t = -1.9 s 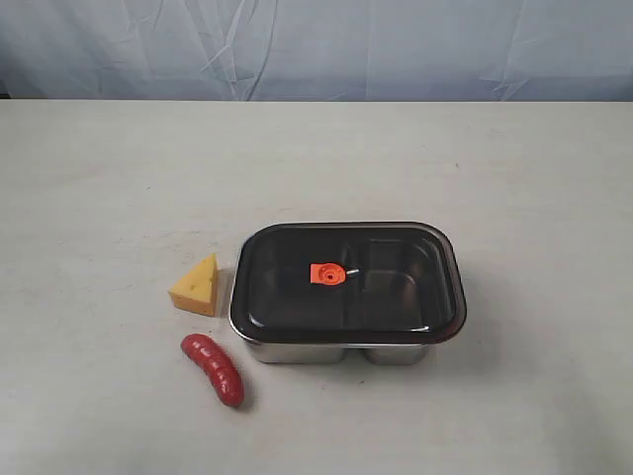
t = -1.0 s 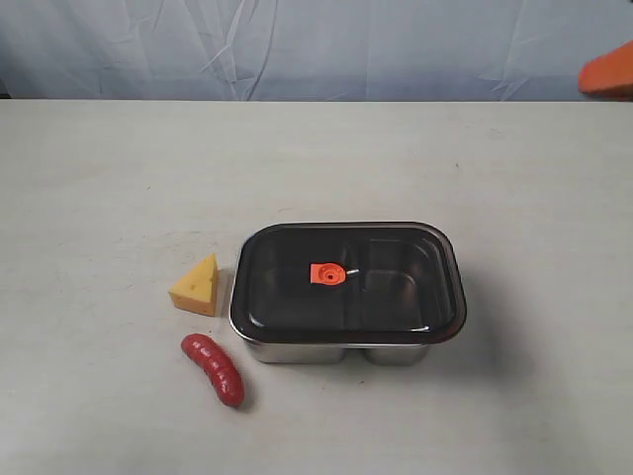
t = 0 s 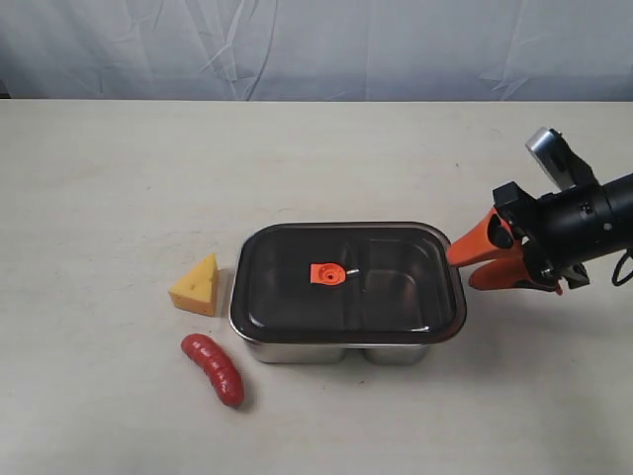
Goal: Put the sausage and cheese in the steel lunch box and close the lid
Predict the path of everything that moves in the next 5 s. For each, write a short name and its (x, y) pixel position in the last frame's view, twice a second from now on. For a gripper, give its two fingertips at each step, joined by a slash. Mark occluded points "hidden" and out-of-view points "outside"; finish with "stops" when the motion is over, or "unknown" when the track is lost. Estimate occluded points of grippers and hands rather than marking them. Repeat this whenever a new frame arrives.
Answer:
dark translucent lid with orange valve: (347, 282) (347, 282) (347, 282) (347, 282) (347, 282) (347, 282) (346, 283) (348, 287) (350, 285) (363, 268) (362, 215)
robot's right gripper: (446, 257)/(472, 281) (440, 261)/(464, 287) (439, 275)/(464, 302) (435, 271)/(458, 300) (435, 272)/(457, 301) (435, 268)/(457, 295) (426, 294)/(443, 308) (436, 307)/(452, 319) (439, 310)/(450, 319) (447, 286)/(456, 292) (432, 228)/(439, 235)

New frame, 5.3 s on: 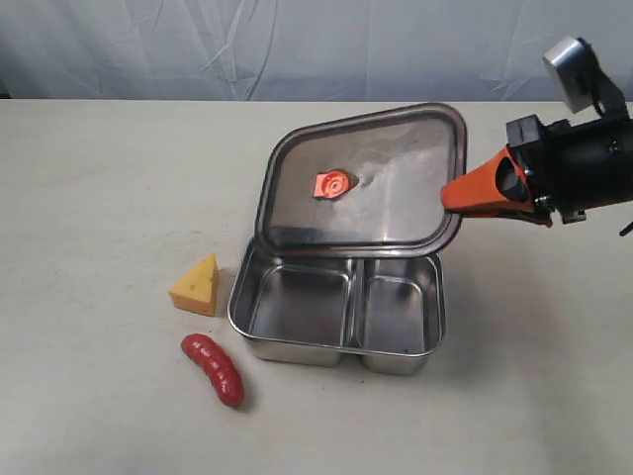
dark translucent lid with orange valve: (362, 183) (460, 197) (558, 211) (545, 250) (537, 277) (539, 302) (547, 320) stops
robot's right gripper: (440, 201)/(447, 207) (615, 137)/(630, 134) (627, 218)/outside (584, 298)/(589, 279) (554, 360)/(558, 339) (563, 359)/(563, 359) (514, 272)/(514, 272) (625, 196)/(625, 196) outside outside outside

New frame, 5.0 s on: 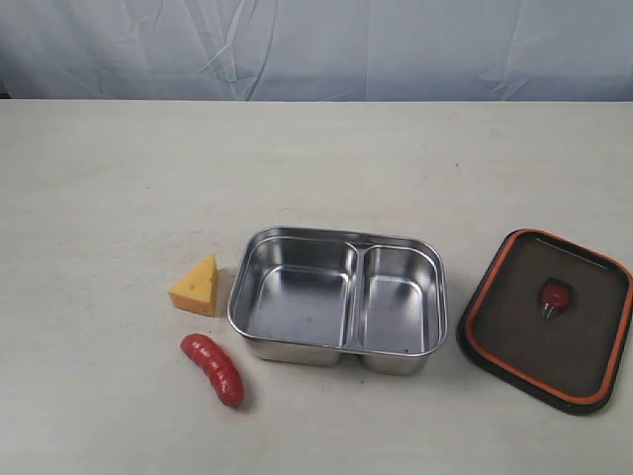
red sausage: (215, 368) (215, 368) (215, 368) (215, 368) (215, 368) (215, 369) (218, 375) (242, 302) (273, 241) (295, 261) (306, 285)
robot's left gripper: outside (21, 193)/(21, 193) (121, 261)/(122, 262) (160, 350)/(146, 403) (194, 324)/(172, 389) (219, 345)/(194, 403) (219, 366)/(204, 401) (217, 343)/(200, 381) (277, 222)/(275, 258) (293, 229)/(294, 262) (302, 219)/(305, 271)

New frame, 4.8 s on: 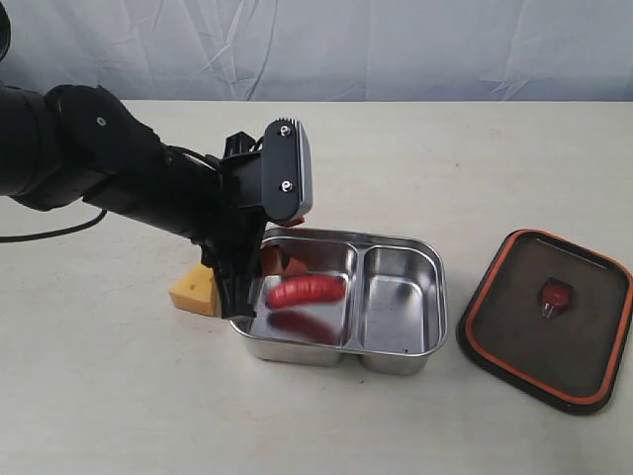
red sausage: (306, 291) (308, 275) stops
yellow cheese wedge: (197, 288) (197, 288) (197, 288) (197, 288) (196, 290) (190, 294) (185, 248) (328, 219) (376, 248) (391, 290) (401, 315)
robot's left gripper: (301, 223)/(303, 270) (271, 176)/(272, 177) (177, 241)/(206, 249) (181, 252)/(222, 266) (195, 270)/(231, 285) (196, 277)/(220, 289) (190, 231)/(215, 245) (344, 190)/(370, 215) (404, 247)/(427, 274) (400, 247)/(436, 286) (378, 251)/(378, 251)

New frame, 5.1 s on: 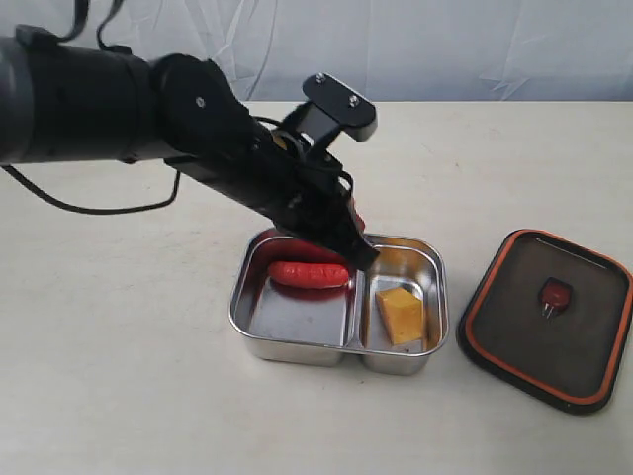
dark translucent lid with orange valve: (547, 320) (547, 320) (547, 320) (547, 320) (547, 320) (549, 323) (560, 295) (573, 240) (566, 179) (477, 139) (443, 142)
robot's left gripper: (362, 233)/(362, 233) (304, 210)/(304, 210) (288, 227)/(289, 228) (290, 217)/(291, 218) (290, 217)/(291, 217) (291, 216)/(291, 217) (292, 196)/(314, 202) (294, 191)/(331, 194) (311, 148)/(341, 134) (291, 123)/(307, 96) (324, 121)/(340, 95)
robot's right gripper: outside (593, 223)/(593, 223) (631, 276)/outside (605, 312)/outside (598, 338)/outside (614, 349)/(618, 349) (628, 294)/(631, 294) outside outside (558, 158)/(561, 159) (527, 159)/(529, 160)

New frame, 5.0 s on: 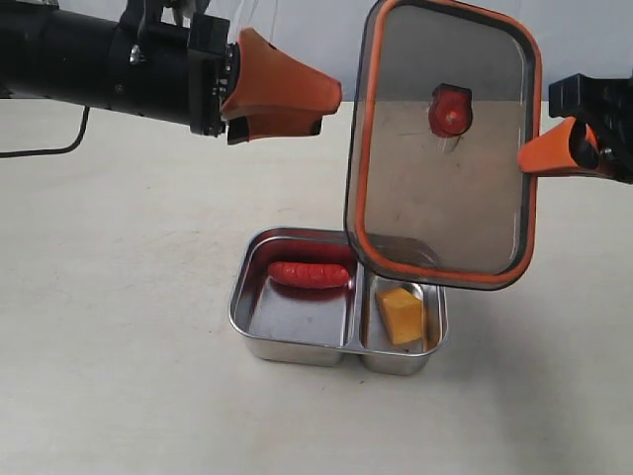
dark translucent lid with orange valve: (443, 142) (435, 144) (424, 145) (423, 143) (404, 132) (355, 122) (328, 151) (324, 201) (321, 222) (327, 241) (320, 247)
robot's left gripper: (324, 121)/(340, 95) (330, 107)/(344, 78) (372, 126)/(391, 113) (372, 118)/(380, 113) (370, 119)/(379, 115) (323, 123)/(332, 123) (240, 60)/(250, 72) (285, 153)/(287, 174) (324, 208)/(321, 225) (336, 238)/(333, 255) (321, 260)/(319, 276)
robot's right gripper: (527, 159)/(529, 160) (517, 158)/(520, 159) (507, 162)/(509, 162) (506, 160)/(509, 161) (501, 150)/(535, 159) (573, 142)/(616, 148) (575, 143)/(618, 149) (575, 153)/(618, 158) stops

